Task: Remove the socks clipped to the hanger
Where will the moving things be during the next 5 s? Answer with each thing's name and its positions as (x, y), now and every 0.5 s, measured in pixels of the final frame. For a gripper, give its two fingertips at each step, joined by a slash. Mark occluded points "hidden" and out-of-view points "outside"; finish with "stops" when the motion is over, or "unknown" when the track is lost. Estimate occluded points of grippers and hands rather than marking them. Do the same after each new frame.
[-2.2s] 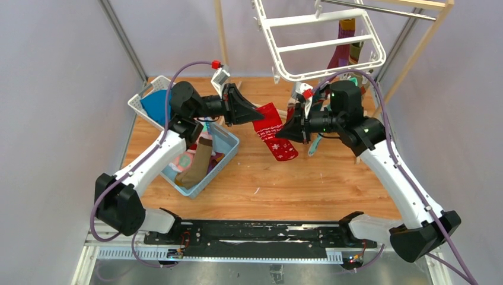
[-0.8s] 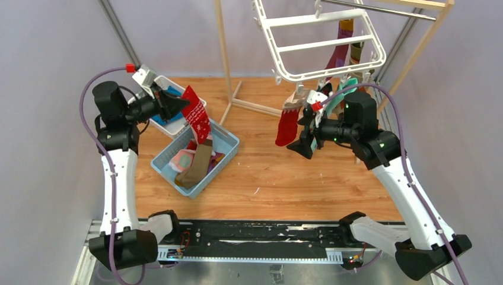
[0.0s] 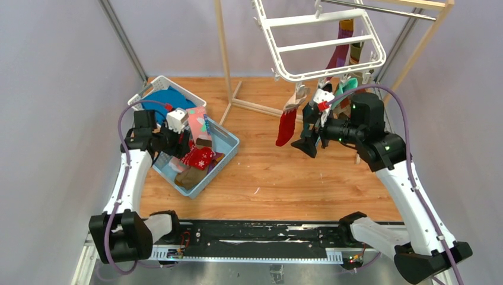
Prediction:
red sock with beige cuff: (290, 117) (293, 117) (295, 116) (294, 116) (291, 120) (290, 122) (290, 125) (292, 129) (293, 129) (293, 126) (296, 123)
robot's left gripper: (178, 143)/(190, 149) (180, 108)/(200, 123) (250, 102)/(261, 124) (284, 101)/(297, 121) (295, 105)/(296, 108) (295, 112)/(295, 113) (292, 112)/(292, 113) (294, 116)/(294, 116) (295, 118)/(295, 119) stops
robot's right gripper: (292, 143)/(303, 121) (295, 136)/(307, 119) (298, 130)/(311, 111) (310, 126)/(325, 109) (310, 126)/(324, 111) (298, 117)/(307, 102) (293, 102)/(302, 89) (290, 97)/(298, 87) (289, 97)/(294, 90) (294, 95)/(296, 91) (296, 90)/(297, 89)

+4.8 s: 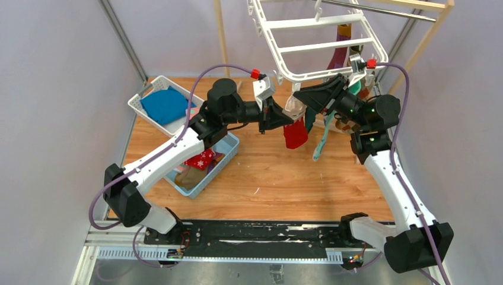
red sock with beige cuff: (296, 123) (296, 123) (295, 125) (294, 128) (294, 128) (294, 129) (295, 127) (295, 128) (268, 128) (238, 138) (211, 153)
dark green sock: (313, 109) (313, 112) (314, 111) (315, 111) (315, 107) (316, 105) (317, 105) (317, 111) (321, 105) stops
robot's left gripper: (294, 120)/(294, 121) (295, 120)/(295, 120) (295, 121)/(295, 121) (295, 121)/(295, 121) (295, 121)/(296, 122) (295, 121)/(296, 122) (295, 121)/(296, 121) (295, 121)/(295, 122) (275, 120)/(275, 121) (216, 112)/(216, 112) (192, 138)/(195, 141)
robot's right gripper: (295, 92)/(296, 89) (296, 89)/(296, 87) (295, 94)/(298, 89) (297, 93)/(300, 88) (296, 91)/(300, 86) (290, 90)/(293, 85) (291, 89)/(295, 83) (297, 83)/(298, 82) (296, 89)/(301, 82) (291, 102)/(301, 93) (293, 114)/(304, 102)

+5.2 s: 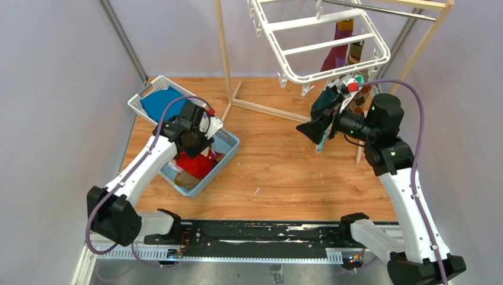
dark green sock: (324, 105) (318, 111) (314, 115) (316, 113) (316, 113) (315, 114) (313, 117) (312, 118) (312, 117) (312, 117) (296, 123)
brown argyle sock: (356, 103) (354, 105) (352, 105) (352, 106) (352, 106) (352, 106) (351, 107) (351, 109) stops
robot's left gripper: (186, 141)/(195, 152) (198, 112)/(216, 132) (275, 114)/(284, 138) (298, 106)/(308, 130) (309, 95)/(315, 111) (315, 106)/(315, 107) (312, 110)/(312, 111) stops
robot's right gripper: (297, 126)/(310, 113) (311, 142)/(327, 126) (320, 121)/(338, 108) (324, 121)/(344, 109) (322, 123)/(340, 111) (318, 117)/(335, 103) (315, 100)/(329, 87) (316, 91)/(329, 78) (319, 82)/(328, 75) (321, 79)/(325, 75) (323, 77)/(324, 76)

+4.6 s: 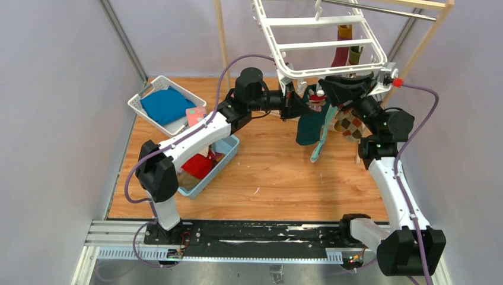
dark green sock: (312, 117) (293, 124) (274, 132) (205, 142) (189, 151) (183, 160) stops
robot's left gripper: (313, 111)/(313, 111) (308, 115)/(308, 115) (276, 126)/(276, 126) (211, 123)/(211, 124) (187, 144)/(189, 146) (182, 125)/(199, 144) (215, 110)/(229, 132) (239, 114)/(250, 137) (265, 107)/(275, 127) (288, 105)/(298, 127) (280, 112)/(290, 134)
robot's right gripper: (321, 78)/(325, 75) (324, 77)/(324, 76) (314, 90)/(327, 77) (310, 124)/(324, 107) (310, 137)/(323, 120) (326, 139)/(347, 123) (338, 107)/(362, 96) (332, 91)/(349, 82) (318, 96)/(331, 86) (336, 102)/(360, 90) (330, 88)/(351, 78)

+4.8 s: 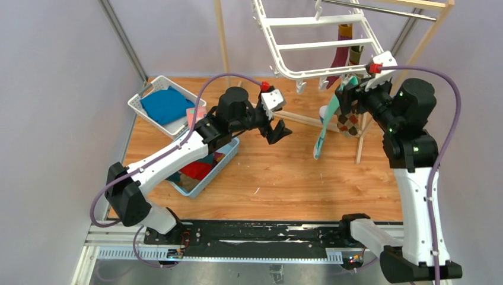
mint green patterned sock: (331, 115) (318, 121) (304, 128) (295, 130) (286, 131) (294, 128) (302, 126) (300, 127) (300, 127) (297, 126) (296, 123)
white clip hanger: (319, 36) (316, 35) (312, 34) stops
brown argyle sock: (350, 109) (342, 112) (333, 118) (326, 117) (320, 116) (322, 115) (324, 114) (325, 115) (326, 116) (322, 117) (320, 120)
purple sock with orange cuff: (340, 54) (342, 57) (346, 60) (347, 61) stops
olive green sock: (354, 66) (351, 83) (347, 100) (343, 102) (340, 102) (340, 102) (340, 102) (340, 101) (342, 100) (340, 103) (339, 107)
robot's left gripper: (282, 109)/(293, 131) (278, 112)/(289, 134) (265, 108)/(279, 129) (264, 104)/(277, 125) (289, 103)/(299, 125) (293, 95)/(298, 106) (295, 91)/(302, 110) (297, 92)/(301, 114) (306, 103)/(307, 107) (301, 100)/(302, 100) (299, 103)/(299, 104)
robot's right gripper: (336, 91)/(360, 80) (324, 84)/(336, 77) (310, 92)/(320, 84) (307, 89)/(319, 79) (294, 91)/(306, 82) (294, 91)/(306, 82) (295, 91)/(307, 82) (298, 92)/(309, 83) (299, 95)/(311, 86) (310, 104)/(324, 93) (300, 98)/(313, 88)

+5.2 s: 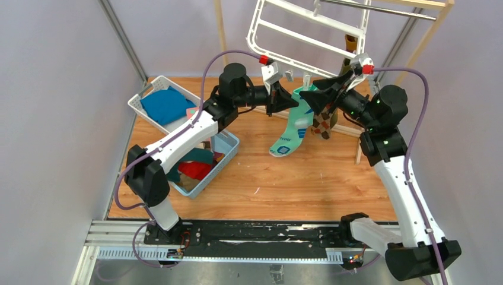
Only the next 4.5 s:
robot's left gripper: (299, 103)/(299, 103) (299, 103)/(299, 103) (299, 101)/(299, 101) (299, 104)/(299, 104) (300, 105)/(300, 105) (298, 108)/(298, 109) (298, 109)/(298, 109) (290, 97)/(290, 98) stops
robot's right gripper: (301, 91)/(313, 81) (300, 93)/(309, 86) (310, 92)/(321, 84) (312, 88)/(319, 84) (307, 88)/(314, 85) (309, 92)/(314, 90) (302, 86)/(306, 85) (312, 88)/(317, 83) (307, 102)/(313, 97) (300, 98)/(306, 92)

